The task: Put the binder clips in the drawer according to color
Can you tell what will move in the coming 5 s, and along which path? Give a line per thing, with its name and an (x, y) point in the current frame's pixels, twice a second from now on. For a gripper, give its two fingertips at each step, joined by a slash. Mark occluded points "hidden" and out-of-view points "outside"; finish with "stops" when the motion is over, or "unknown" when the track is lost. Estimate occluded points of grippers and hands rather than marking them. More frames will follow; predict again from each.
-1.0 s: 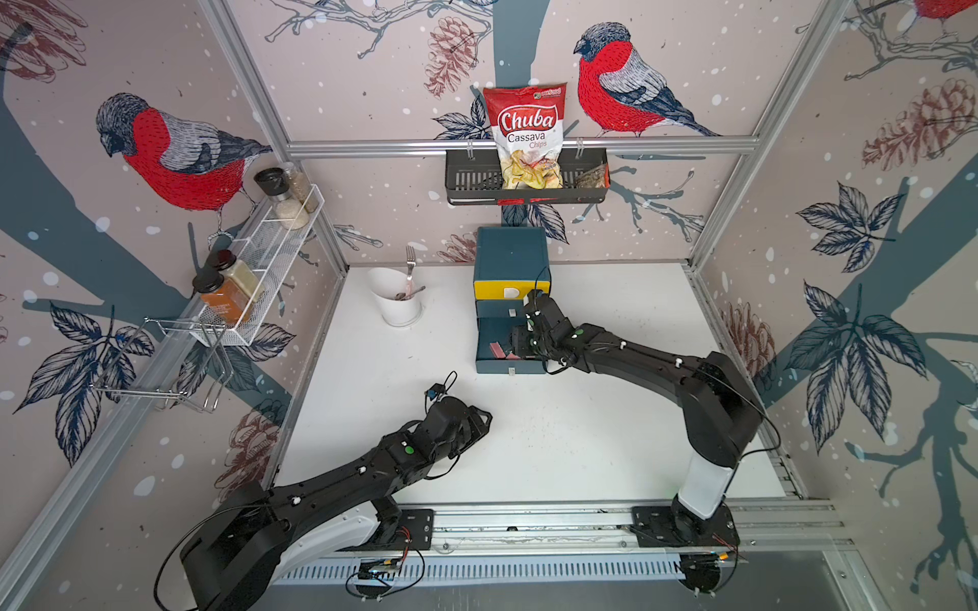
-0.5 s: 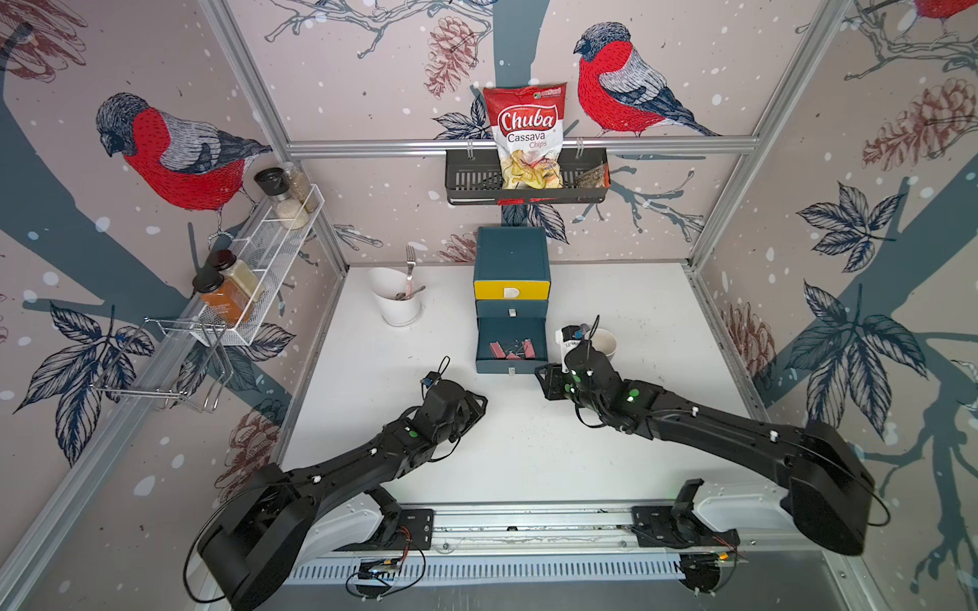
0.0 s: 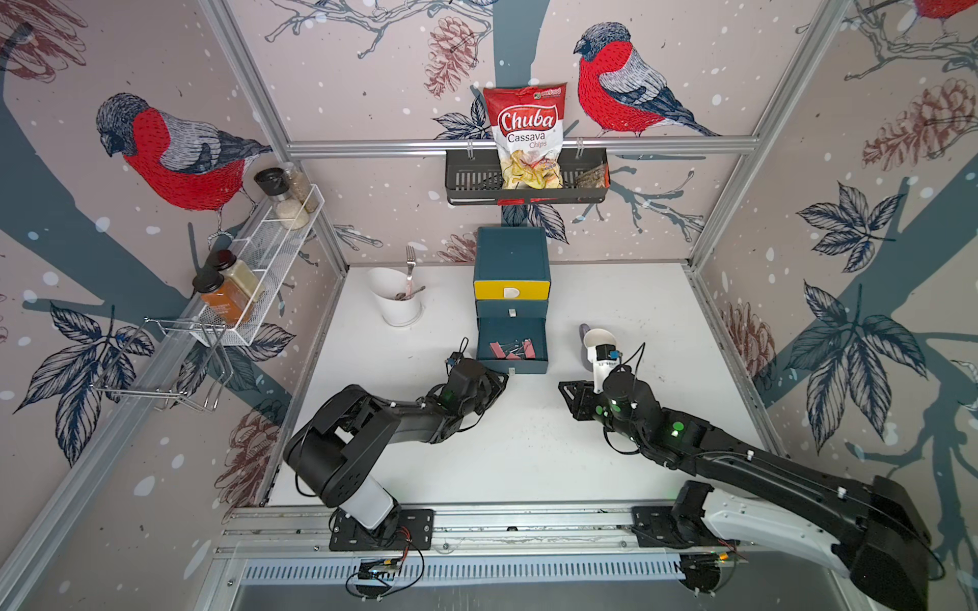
teal drawer: (512, 347) (512, 345) (512, 332) (512, 320) (512, 312) stops
robot's left gripper: (502, 383)/(507, 376) (511, 373)/(514, 367) (510, 357)/(512, 352) (507, 340)/(509, 336) (508, 331)/(509, 327) (505, 333)/(509, 321) (451, 336)/(473, 312) (362, 378)/(401, 361) (365, 361)/(402, 350) (366, 352)/(403, 343) (368, 351)/(405, 342)
robot's right gripper: (559, 385)/(568, 385) (567, 389)/(575, 389) (570, 391)/(579, 391) (574, 393)/(583, 393) (575, 395)/(584, 395) (580, 384)/(599, 386) (629, 329)/(666, 343) (677, 359)/(719, 377) (660, 354)/(700, 365) (653, 334)/(693, 344) (654, 337)/(693, 347)

